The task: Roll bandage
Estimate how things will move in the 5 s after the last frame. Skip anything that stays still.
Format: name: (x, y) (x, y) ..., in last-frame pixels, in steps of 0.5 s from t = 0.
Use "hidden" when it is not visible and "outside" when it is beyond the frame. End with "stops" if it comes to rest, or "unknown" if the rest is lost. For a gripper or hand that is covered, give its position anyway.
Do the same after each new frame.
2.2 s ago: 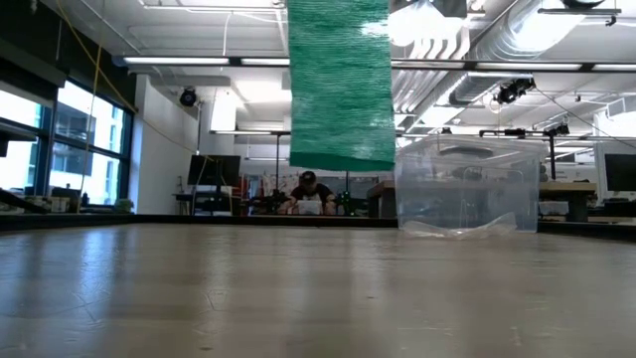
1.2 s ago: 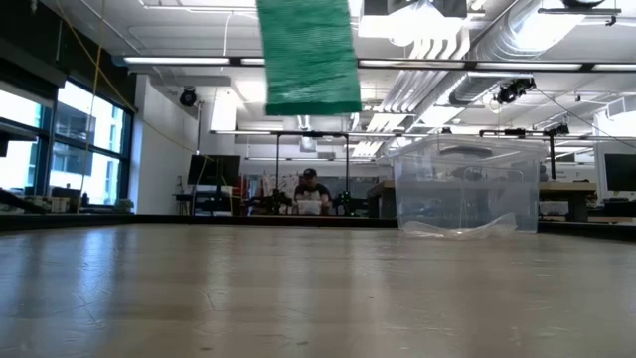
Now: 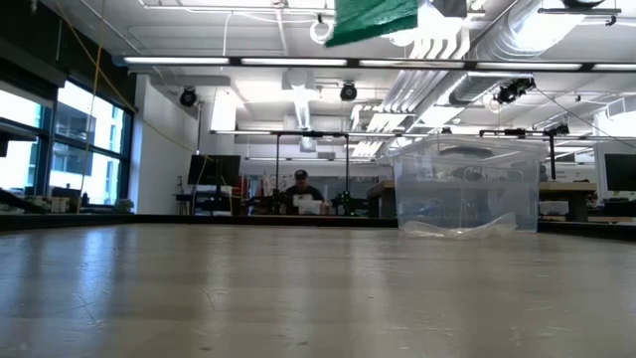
green bandage: (374, 19) (385, 13) (396, 8) hidden hidden hidden hidden (252, 93) (276, 100) (303, 96) (336, 84)

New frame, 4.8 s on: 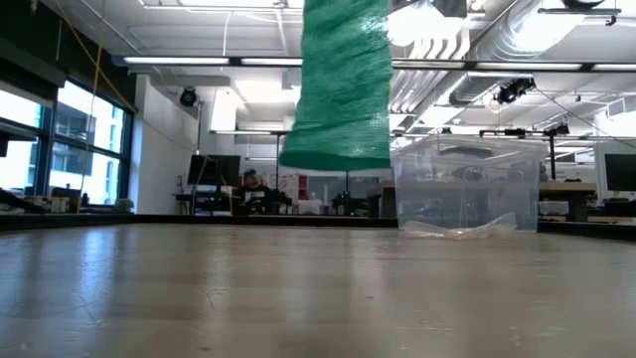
green bandage: (342, 87) (328, 80) (333, 65) (272, 63) (293, 74) (349, 79) (340, 71) (413, 40) (312, 70) (421, 92) (403, 93)

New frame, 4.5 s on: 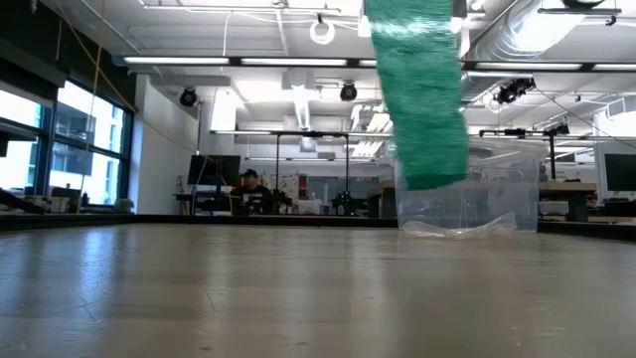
green bandage: (421, 92) (403, 93) (384, 95) (381, 96) (387, 97) (389, 98) (408, 100) (387, 100) (335, 104) (369, 109) (398, 109)

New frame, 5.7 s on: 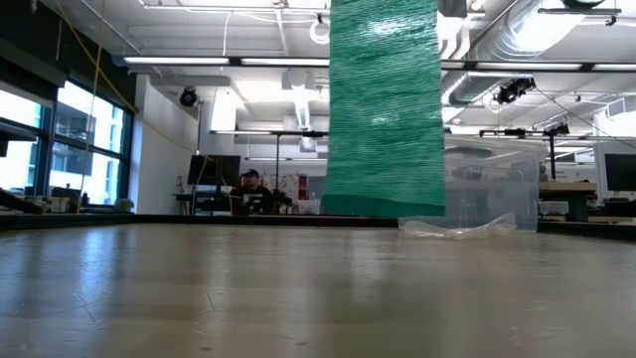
green bandage: (385, 109) (402, 111) (410, 115) (408, 116) (391, 115) (375, 114) (359, 109) (342, 101) (306, 98) (290, 90) (330, 66)

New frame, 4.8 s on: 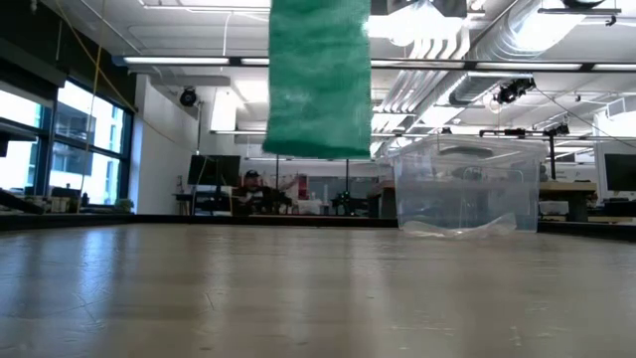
green bandage: (319, 80) (347, 45) (376, 10) (437, 5) hidden hidden hidden (592, 52) (498, 105) (491, 87) (479, 75)

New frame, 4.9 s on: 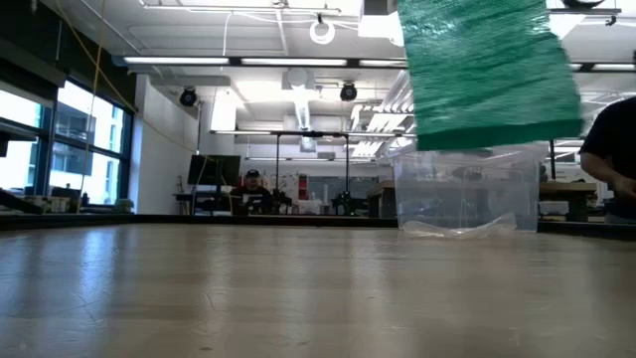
green bandage: (487, 74) (446, 83) (418, 80) (448, 53) (458, 24) (390, 70) (295, 112) (302, 131) (294, 135) (295, 135) (302, 134)

